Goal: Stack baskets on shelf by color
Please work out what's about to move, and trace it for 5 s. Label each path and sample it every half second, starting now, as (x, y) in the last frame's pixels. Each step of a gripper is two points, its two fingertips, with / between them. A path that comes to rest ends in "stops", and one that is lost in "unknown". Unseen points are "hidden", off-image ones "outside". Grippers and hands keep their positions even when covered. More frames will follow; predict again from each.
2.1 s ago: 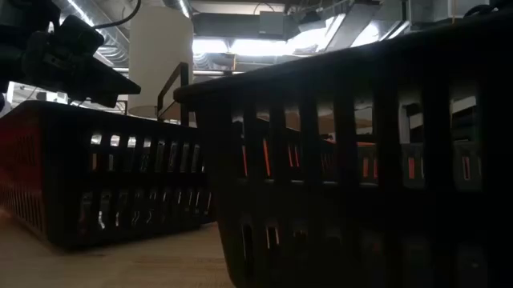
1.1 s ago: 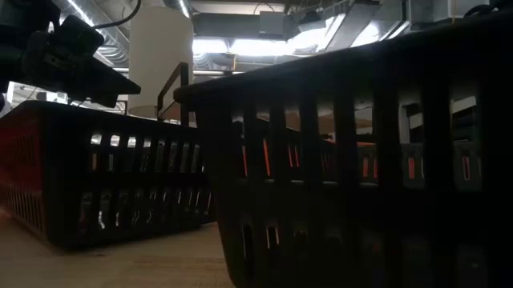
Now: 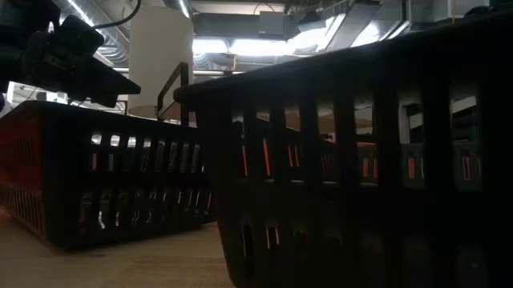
robot's left gripper: (137, 87)/(137, 87) (137, 88)/(137, 88) (141, 43)/(141, 43) (144, 31)/(144, 31) (146, 77)/(146, 77) (142, 18)/(141, 17) outside outside outside (35, 94)/(38, 90) (52, 134)/(57, 132)
robot's right gripper: (396, 65)/(390, 73) (410, 64)/(399, 77) (411, 64)/(399, 76) (408, 66)/(398, 78) (395, 75)/(388, 83) (396, 74)/(389, 85) (401, 74)/(393, 84) stops

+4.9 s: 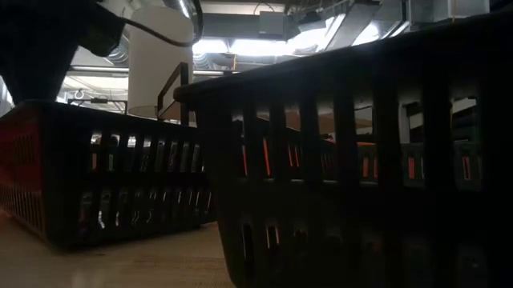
orange plastic basket: (42, 170) (42, 170) (42, 170) (45, 107) (104, 70) (200, 61) (214, 66) (216, 71) (219, 79) stops
robot's left gripper: (44, 130)/(48, 128) (65, 136)/(71, 135) (53, 160)/(60, 161) (43, 135)/(43, 135) outside (233, 19)/(233, 19) (223, 61)/(223, 61) (222, 63)/(223, 62) (226, 64)/(229, 63) (244, 21)/(247, 18) outside
robot's right gripper: (404, 75)/(394, 85) (404, 75)/(394, 85) (404, 75)/(394, 85) (405, 75)/(395, 85) (405, 76)/(395, 86) (405, 76)/(395, 86) (404, 78)/(395, 88) (404, 78)/(394, 88) (404, 78)/(394, 88) (404, 79)/(394, 88) (408, 46)/(397, 60)

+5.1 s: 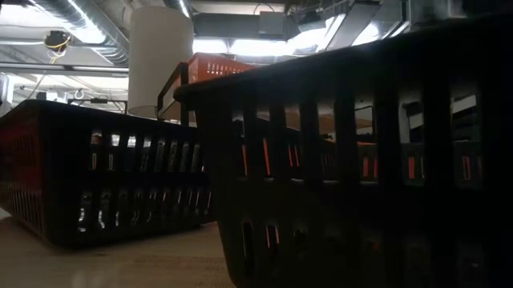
black slotted basket: hidden hidden hidden hidden hidden hidden hidden (374, 23) (322, 40) hidden hidden
robot's left gripper: outside (134, 32)/(131, 29) (139, 72)/(136, 67) (141, 63)/(138, 57) (141, 63)/(138, 58) (141, 63)/(138, 58) (140, 66)/(137, 61) (140, 67)/(137, 62) (139, 69)/(136, 65) (136, 78)/(132, 73) (137, 78)/(134, 74)
robot's right gripper: (432, 1)/(414, 17) outside (511, 15)/(499, 38) outside outside outside (485, 121)/(485, 121) (363, 16)/(363, 16) (330, 65)/(330, 65) (334, 103)/(334, 103) (338, 103)/(335, 103)

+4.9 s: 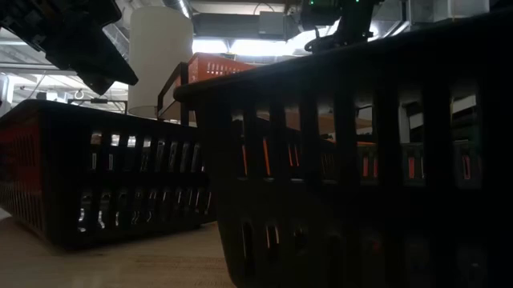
red plastic basket: (393, 166) (393, 166) (393, 166) (393, 166) (393, 166) (382, 144) (337, 75) (289, 39) (285, 72) (287, 81) (287, 83)
robot's right gripper: (337, 103)/(335, 103) (340, 95)/(331, 93) (350, 32)/(346, 43) (372, 104)/(362, 107) (373, 164)/(363, 162) (371, 164)/(370, 164) (334, 33)/(334, 33) (298, 44)/(297, 44) (300, 75)/(300, 75) (295, 76)/(295, 76) (291, 87)/(290, 87)

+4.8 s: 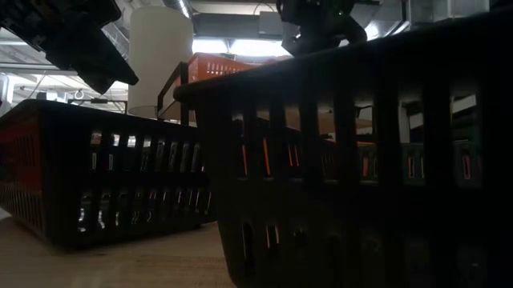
red plastic basket: (477, 166) (477, 166) (477, 166) (477, 166) (477, 164) (477, 162) (465, 164) hidden hidden (289, 54) (284, 53)
robot's right gripper: (291, 82)/(291, 82) (294, 89)/(290, 89) (302, 62)/(297, 62) (429, 23)/(417, 36) outside outside outside (465, 144)/(465, 143) (348, 11)/(348, 11) (299, 45)/(299, 45) (296, 47)/(296, 47)

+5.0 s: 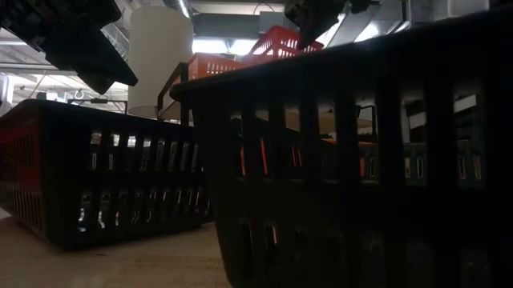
red plastic basket: (284, 53) (285, 65) (285, 72) hidden hidden hidden hidden hidden hidden hidden hidden
black slotted basket: (359, 163) (359, 163) (359, 163) (359, 163) (359, 163) (359, 163) (359, 163) (359, 163) (359, 163) (359, 163) (379, 134)
robot's right gripper: (296, 47)/(296, 47) (291, 65)/(290, 65) (293, 64)/(290, 65) (309, 28)/(306, 31) outside/(463, 10) outside outside (438, 195)/(433, 191) (377, 162)/(373, 159) (400, 8)/(390, 21) (377, 130)/(367, 136)

